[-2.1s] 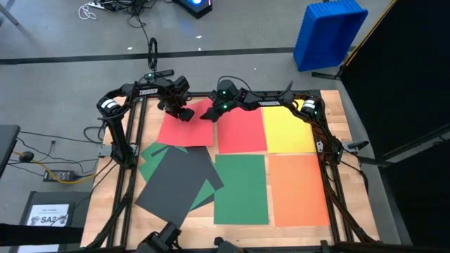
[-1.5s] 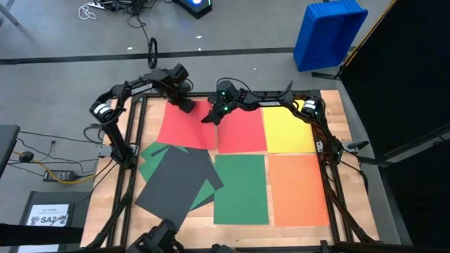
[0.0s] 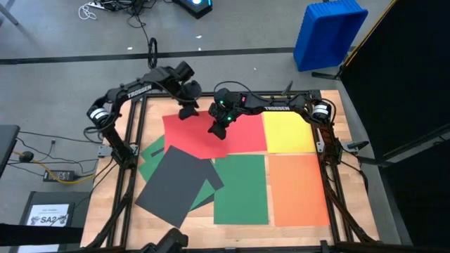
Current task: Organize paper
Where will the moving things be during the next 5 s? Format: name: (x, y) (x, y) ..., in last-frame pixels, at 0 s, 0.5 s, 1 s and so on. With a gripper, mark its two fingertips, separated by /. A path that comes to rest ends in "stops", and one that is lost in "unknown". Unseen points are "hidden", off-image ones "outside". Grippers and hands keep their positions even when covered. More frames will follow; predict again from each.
red paper sheet: (195, 134) (196, 131) (196, 129) (200, 126) (207, 122) (214, 118) (227, 112) (235, 111) (238, 112) (239, 114) (239, 117)
robot's left gripper: (198, 108)/(198, 115) (193, 112)/(193, 118) (192, 117)/(192, 120) (192, 115)/(192, 115) (200, 110)/(200, 110) (211, 109)/(211, 109) (218, 111)/(218, 111) (223, 115)/(223, 115) (224, 122)/(224, 122) (225, 124)/(225, 124) (226, 125)/(226, 125)
robot's right gripper: (209, 131)/(209, 131) (209, 131)/(209, 131) (207, 125)/(207, 125) (210, 117)/(210, 117) (215, 102)/(215, 102) (223, 98)/(223, 98) (231, 90)/(231, 90) (234, 86)/(234, 86) (233, 90)/(233, 90) (233, 90)/(234, 85) (244, 71)/(247, 63)

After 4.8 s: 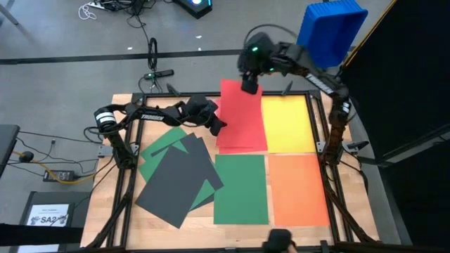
red paper sheet: (239, 115) (239, 121) (240, 123) (241, 124) (238, 124) (238, 124) (239, 124) (240, 125) (242, 125) (241, 126) (238, 126)
robot's left gripper: (227, 124)/(227, 124) (225, 129)/(225, 129) (226, 130)/(226, 130) (230, 133)/(230, 133) (225, 132)/(225, 132) (225, 131)/(225, 131) (228, 132)/(228, 132) (228, 132)/(228, 132) (227, 131)/(227, 131) stops
robot's right gripper: (240, 76)/(243, 67) (237, 86)/(238, 80) (249, 103)/(250, 100) (261, 111)/(262, 108) (260, 113)/(261, 110) (261, 110)/(263, 108) (262, 111)/(263, 108) (257, 125)/(258, 122) (261, 117)/(262, 115) (266, 119)/(266, 119) (263, 117)/(263, 117)

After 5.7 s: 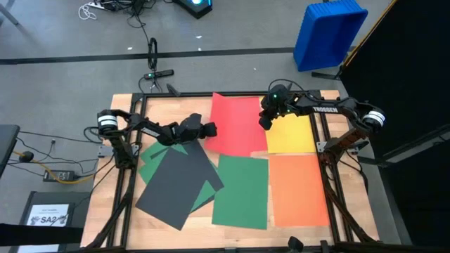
robot's right gripper: (259, 115)/(259, 115) (257, 122)/(257, 122) (259, 132)/(259, 132) (254, 139)/(254, 139) (251, 138)/(251, 138) (260, 138)/(260, 138) (255, 131)/(255, 131) (259, 138)/(259, 138) stops

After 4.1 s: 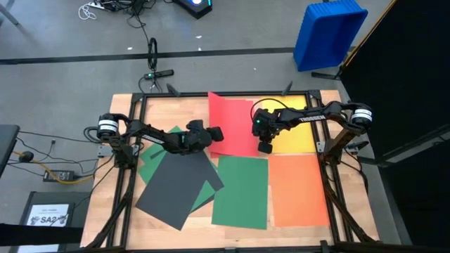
robot's right gripper: (260, 139)/(260, 139) (259, 139)/(259, 139) (259, 140)/(259, 140) (259, 140)/(259, 140) (259, 140)/(259, 140) (259, 140)/(259, 140) (259, 140)/(259, 140) (257, 140)/(257, 140) (256, 139)/(256, 139) (253, 143)/(253, 143) (253, 145)/(253, 145)

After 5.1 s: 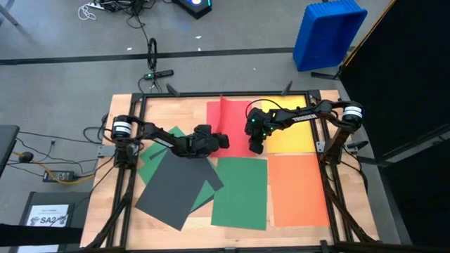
robot's left gripper: (221, 133)/(222, 133) (210, 121)/(214, 122) (201, 120)/(206, 122) (201, 120)/(206, 122) (199, 123)/(203, 124) (198, 117)/(201, 118) (200, 115)/(202, 116) (205, 116)/(206, 117) stops
robot's right gripper: (253, 145)/(253, 145) (253, 145)/(253, 145) (253, 144)/(253, 144) (255, 142)/(255, 142) (257, 140)/(257, 140) (257, 138)/(257, 138) (255, 138)/(255, 138) (260, 120)/(260, 120) (261, 110)/(261, 110) (259, 111)/(259, 111) (258, 115)/(258, 115)

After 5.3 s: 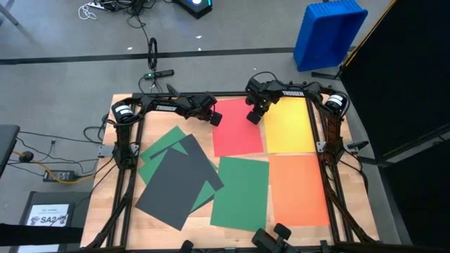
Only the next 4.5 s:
robot's left gripper: (210, 116)/(210, 116) (211, 116)/(211, 116) (211, 116)/(211, 116) (204, 109)/(204, 109) (206, 92)/(206, 92) (210, 91)/(210, 91) (208, 93)/(208, 93) (200, 96)/(200, 96) (200, 105)/(200, 105) (200, 109)/(200, 109)
robot's right gripper: (257, 115)/(257, 115) (256, 114)/(256, 114) (259, 112)/(259, 112) (254, 110)/(254, 110) (234, 117)/(234, 117) (228, 126)/(228, 126) (232, 134)/(232, 134) (238, 130)/(238, 130) (242, 133)/(242, 133) (247, 138)/(247, 138)

